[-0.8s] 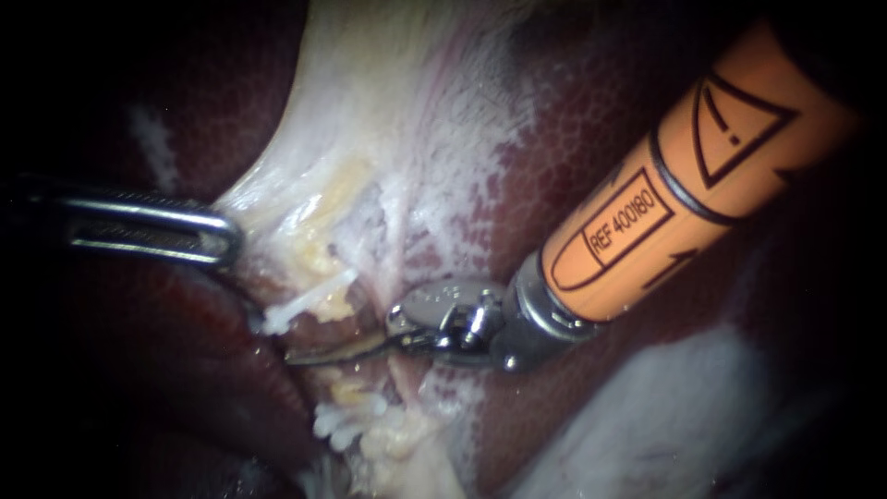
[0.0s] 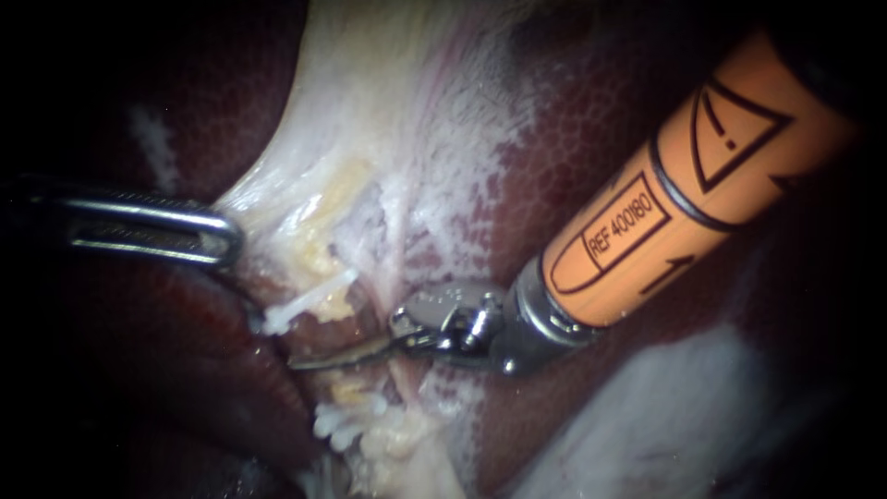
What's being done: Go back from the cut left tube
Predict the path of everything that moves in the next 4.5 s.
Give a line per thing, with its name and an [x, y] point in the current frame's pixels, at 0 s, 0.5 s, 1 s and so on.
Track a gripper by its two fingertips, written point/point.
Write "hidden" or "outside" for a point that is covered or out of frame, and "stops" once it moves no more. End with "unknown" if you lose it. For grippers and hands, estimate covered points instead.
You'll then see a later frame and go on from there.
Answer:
pale gallbladder with clipped duct: [352, 155] [352, 155] [352, 155] [354, 156] [355, 157] [355, 157] [355, 157] [370, 157] [395, 154] [401, 154]
left gripper: [236, 231]/[229, 258] [236, 231]/[229, 258] [236, 231]/[229, 258] [240, 233]/[233, 259] [243, 234]/[236, 261] [243, 234]/[236, 261] [243, 234]/[236, 261] [273, 248]/[266, 274] [335, 268]/[328, 292] [349, 272]/[342, 296]
right gripper: [291, 362]/[290, 367] [296, 355]/[304, 385] [312, 350]/[328, 401] [395, 326]/[422, 384] [466, 279]/[493, 353] [498, 252]/[516, 337] [514, 241]/[530, 330] [516, 240]/[532, 332] [519, 241]/[537, 333] [527, 242]/[546, 334]

